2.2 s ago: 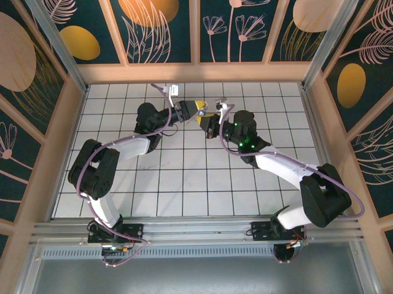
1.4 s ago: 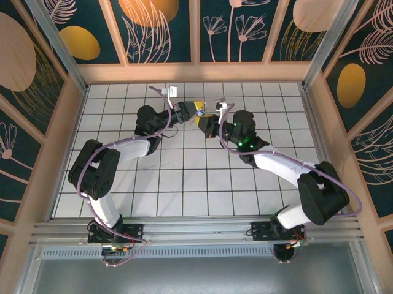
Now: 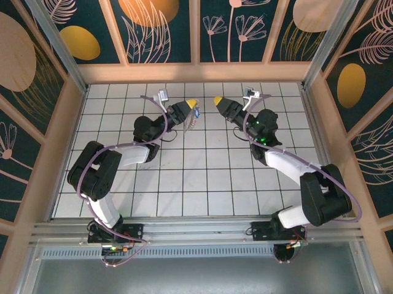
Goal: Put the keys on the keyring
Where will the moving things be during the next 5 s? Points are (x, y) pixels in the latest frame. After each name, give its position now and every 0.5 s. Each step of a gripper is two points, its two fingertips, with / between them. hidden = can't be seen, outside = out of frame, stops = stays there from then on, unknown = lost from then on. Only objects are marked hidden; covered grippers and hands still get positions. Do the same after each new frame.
metal keyring with holder plate: (191, 119) (193, 118) (194, 118) (193, 118) (193, 117) (194, 117) (199, 115) (205, 111) (203, 113) stops
key with blue tag: (197, 113) (197, 113) (196, 112) (196, 112) (196, 111) (197, 111) (202, 109) (207, 104) (205, 105) stops
robot's left gripper: (195, 101)/(195, 101) (195, 100)/(195, 100) (195, 100)/(195, 100) (195, 100)/(195, 100) (194, 100)/(194, 100) (194, 99)/(194, 99) (189, 92)/(191, 92) (194, 88)/(198, 90) (198, 93)/(201, 93) stops
robot's right gripper: (216, 98)/(220, 99) (204, 95)/(205, 96) (200, 98)/(201, 98) (198, 100)/(199, 100) (198, 100)/(198, 100) (197, 99)/(197, 99) (206, 96)/(206, 96) (209, 94)/(209, 94) (207, 95)/(207, 95) stops

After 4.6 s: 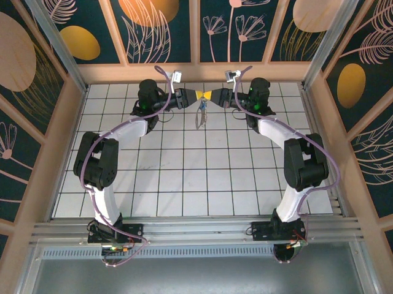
key with blue tag: (203, 106) (203, 106) (204, 106) (208, 113) (206, 110) (204, 108) (205, 106) (206, 105) (207, 104) (200, 107) (200, 108)
robot's left gripper: (200, 93)/(202, 93) (202, 94)/(203, 94) (203, 94)/(203, 94) (205, 101)/(205, 101) (201, 96)/(201, 96) stops
robot's right gripper: (205, 94)/(205, 94) (205, 95)/(205, 95) (205, 94)/(205, 94) (209, 94)/(211, 94) (218, 111)/(223, 111) (206, 118)/(213, 116) (205, 111)/(213, 108) (206, 107)/(209, 106) (204, 110)/(205, 110) (198, 113)/(198, 112) (201, 110)/(201, 110)

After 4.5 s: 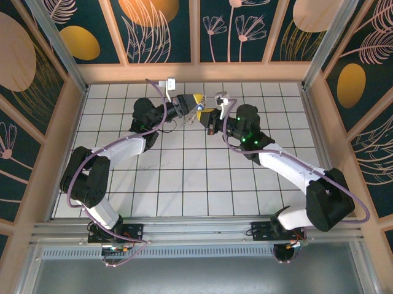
metal keyring with holder plate: (195, 113) (195, 113) (195, 114) (195, 115) (201, 116) (203, 117) (200, 117) (200, 118) (200, 119) (200, 119) (202, 117)
key with blue tag: (200, 107) (200, 108) (201, 108) (201, 109) (204, 110) stops
robot's right gripper: (198, 113)/(198, 112) (201, 111)/(201, 110) (197, 110)/(197, 110) (195, 115)/(199, 113) (219, 113)/(224, 110) (216, 102)/(219, 102) (208, 98)/(211, 98) (207, 99)/(208, 99) (206, 101)/(207, 101) stops

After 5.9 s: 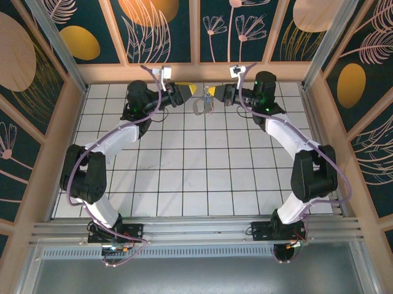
metal keyring with holder plate: (204, 103) (201, 109) (202, 110) (200, 111) (200, 112) (200, 113) (200, 114) (200, 114) (200, 115) (199, 115) (196, 113)
key with blue tag: (208, 100) (205, 103) (203, 104) stops
robot's left gripper: (192, 85)/(196, 87) (196, 91)/(199, 92) (198, 91)/(201, 92) (199, 90)/(200, 91) (200, 93)/(200, 93) (200, 94)/(200, 94) (197, 96)/(197, 96) (199, 97)/(199, 97) stops
robot's right gripper: (210, 89)/(210, 89) (206, 93)/(206, 93) (204, 94)/(204, 94) (203, 93)/(203, 93) (203, 93)/(203, 93) (202, 94)/(203, 93) (218, 107)/(222, 106) (208, 119)/(214, 117) (204, 111)/(210, 109) (203, 108)/(205, 107) (201, 110)/(201, 110)

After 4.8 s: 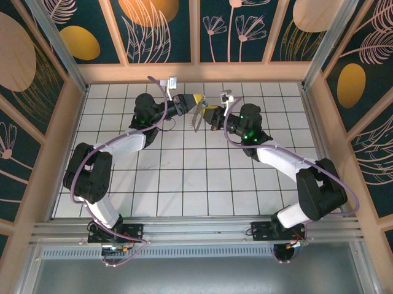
metal keyring with holder plate: (198, 115) (194, 110) (193, 110) (198, 114) (201, 115) (201, 116) (202, 117) (199, 115) (199, 118) (204, 114) (209, 112)
key with blue tag: (204, 104) (198, 107) (200, 108) (200, 108) (203, 110) (202, 110) (203, 110) (203, 110) (203, 112) (205, 107) (207, 107)
robot's left gripper: (201, 96)/(201, 96) (201, 96)/(201, 96) (201, 96)/(201, 96) (200, 96)/(200, 96) (200, 98)/(200, 98) (200, 98)/(200, 98) (201, 98)/(201, 98) (201, 98)/(201, 98) (200, 98)/(201, 99) (194, 86)/(197, 89) (198, 93)/(201, 95)
robot's right gripper: (202, 109)/(202, 109) (196, 111)/(197, 111) (196, 112)/(199, 110) (214, 110)/(220, 108) (210, 97)/(214, 96) (207, 96)/(209, 96) (204, 95)/(204, 95) (203, 96)/(204, 96) (205, 97)/(205, 97) (208, 92)/(208, 91) (207, 94)/(207, 94)

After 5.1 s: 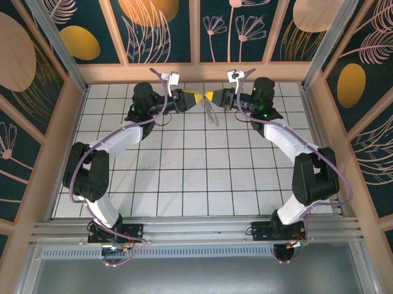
metal keyring with holder plate: (210, 112) (205, 114) (201, 116) (201, 117) (205, 116) (208, 115) (206, 115) (203, 116) (205, 115) (207, 114) (208, 113)
robot's left gripper: (199, 94)/(201, 96) (202, 95)/(203, 96) (204, 96)/(204, 97) (203, 98)/(204, 98) (204, 98)/(204, 98) (207, 100)/(207, 100) (207, 99)/(207, 99) (206, 96)/(206, 96) stops
robot's right gripper: (207, 94)/(207, 94) (206, 93)/(206, 93) (206, 95)/(206, 95) (206, 95)/(206, 95) (206, 95)/(206, 95) (211, 97)/(213, 95) (225, 114)/(232, 112) (212, 122)/(222, 118) (206, 117)/(217, 112) (203, 111)/(214, 107) (208, 110)/(215, 107)

